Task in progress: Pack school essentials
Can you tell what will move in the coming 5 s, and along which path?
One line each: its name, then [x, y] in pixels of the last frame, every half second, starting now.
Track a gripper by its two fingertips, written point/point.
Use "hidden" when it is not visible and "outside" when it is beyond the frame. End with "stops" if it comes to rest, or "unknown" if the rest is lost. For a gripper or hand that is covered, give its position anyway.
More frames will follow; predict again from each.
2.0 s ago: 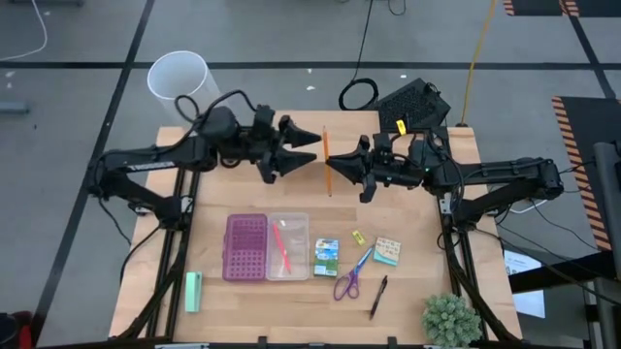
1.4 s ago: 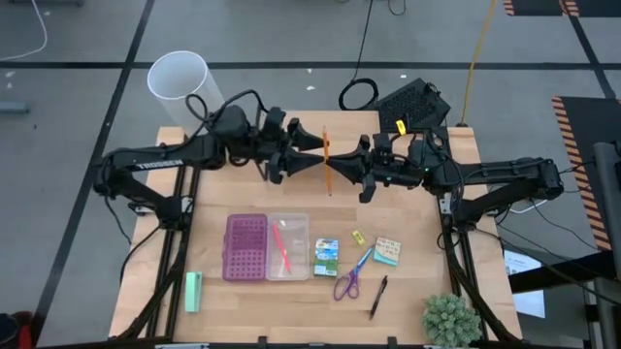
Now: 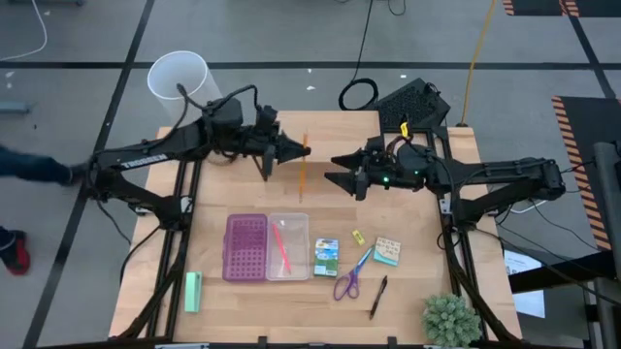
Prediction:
orange pencil: [303, 168] [283, 191] [284, 217] [283, 226] [288, 233] [288, 239] [288, 244] [292, 247] [295, 249] stops
robot's left gripper: [310, 151]/[310, 152] [290, 179]/[290, 179] [291, 203]/[291, 203] [285, 212]/[286, 213] [294, 219]/[294, 219] [293, 224]/[294, 225] [291, 223]/[295, 227] [286, 215]/[289, 219] [279, 212]/[281, 217] [277, 216]/[279, 221] [271, 230]/[273, 236]
robot's right gripper: [326, 173]/[332, 159] [330, 170]/[338, 155] [331, 167]/[339, 152] [333, 165]/[340, 150] [334, 154]/[344, 141] [335, 149]/[346, 135] [336, 150]/[346, 136] [345, 158]/[355, 145] [381, 194]/[390, 190] [377, 217]/[389, 216] [365, 229]/[379, 228]

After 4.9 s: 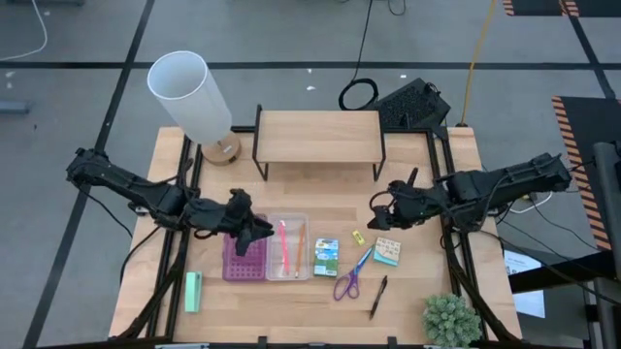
robot's right gripper: [369, 226]/[382, 225] [356, 228]/[371, 229] [354, 233]/[370, 225] [354, 234]/[365, 221] [343, 234]/[355, 220] [352, 234]/[367, 220] [354, 240]/[370, 229] [355, 233]/[365, 225] [357, 235]/[363, 230] stops

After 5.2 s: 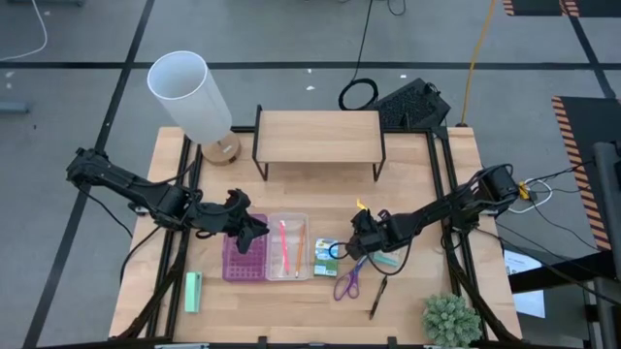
robot's left gripper: [267, 226]/[270, 231] [267, 224]/[270, 229] [266, 224]/[268, 229] [265, 224]/[268, 229] [265, 224]/[268, 229] [269, 223]/[273, 225] [296, 235]/[307, 228] [308, 233]/[319, 224] [314, 231]/[323, 223] stops
robot's right gripper: [358, 235]/[360, 233] [355, 238]/[357, 235] [349, 240]/[352, 237] [347, 241]/[349, 238] [347, 242]/[349, 239] [338, 241]/[340, 238] [326, 235]/[327, 231] [325, 232]/[326, 229] [323, 224]/[324, 220] stops

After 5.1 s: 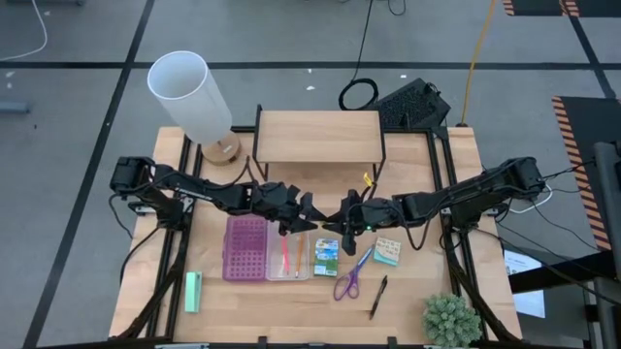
yellow eraser: [325, 222] [325, 223] [323, 223] [319, 226] [316, 228] [306, 232] [283, 240] [284, 248] [279, 255] stops
robot's left gripper: [317, 228]/[326, 221] [321, 226]/[329, 219] [322, 226]/[327, 221] [325, 223]/[325, 223] [323, 225]/[323, 225] [303, 228]/[303, 228] [278, 238]/[278, 238] [284, 245]/[284, 245] [276, 254]/[276, 255] [274, 257]/[274, 258] [275, 251]/[275, 255]
robot's right gripper: [323, 224]/[324, 220] [322, 223]/[323, 219] [322, 223]/[323, 219] [322, 224]/[323, 218] [324, 234]/[327, 217] [338, 228]/[341, 211] [339, 223]/[345, 212] [341, 224]/[348, 215] stops

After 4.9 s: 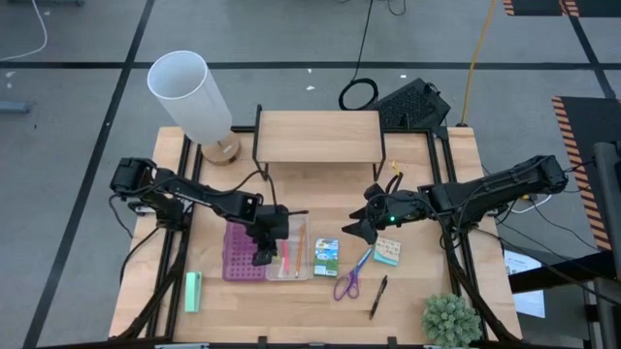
yellow eraser: [275, 258] [275, 244] [275, 224] [277, 226] [259, 231] [273, 242] [281, 248] [285, 250] [285, 246] [287, 241] [289, 241]
robot's left gripper: [275, 253]/[275, 255] [277, 242]/[277, 249] [276, 226]/[279, 240] [276, 223]/[280, 236] [257, 227]/[259, 236] [278, 243]/[278, 248] [290, 239]/[288, 253] [285, 253]/[284, 266] [287, 247]/[285, 259] [289, 240]/[287, 252] [289, 239]/[287, 251]
robot's right gripper: [343, 228]/[350, 216] [344, 228]/[352, 218] [346, 231]/[355, 221] [347, 232]/[357, 227] [349, 244]/[360, 245] [346, 242]/[357, 243] [324, 232]/[336, 233] [298, 240]/[304, 236] [299, 259]/[300, 244] [297, 250]/[300, 234] [287, 256]/[290, 240]

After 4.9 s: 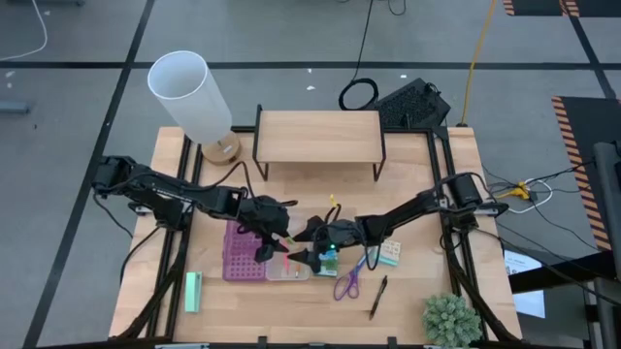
robot's left gripper: [290, 239]/[288, 251] [285, 235]/[284, 248] [286, 237]/[286, 249] [267, 240]/[269, 251] [255, 258]/[255, 271] [251, 261]/[252, 273] [252, 259]/[255, 270] [253, 258]/[254, 270] stops
robot's right gripper: [288, 255]/[291, 239] [289, 262]/[292, 247] [305, 260]/[310, 246] [335, 259]/[351, 258] [358, 279]/[376, 280] [354, 297]/[366, 294] [356, 291]/[366, 288] [357, 286]/[367, 284] [345, 283]/[355, 283] [355, 291]/[366, 291] [361, 288]/[370, 287]

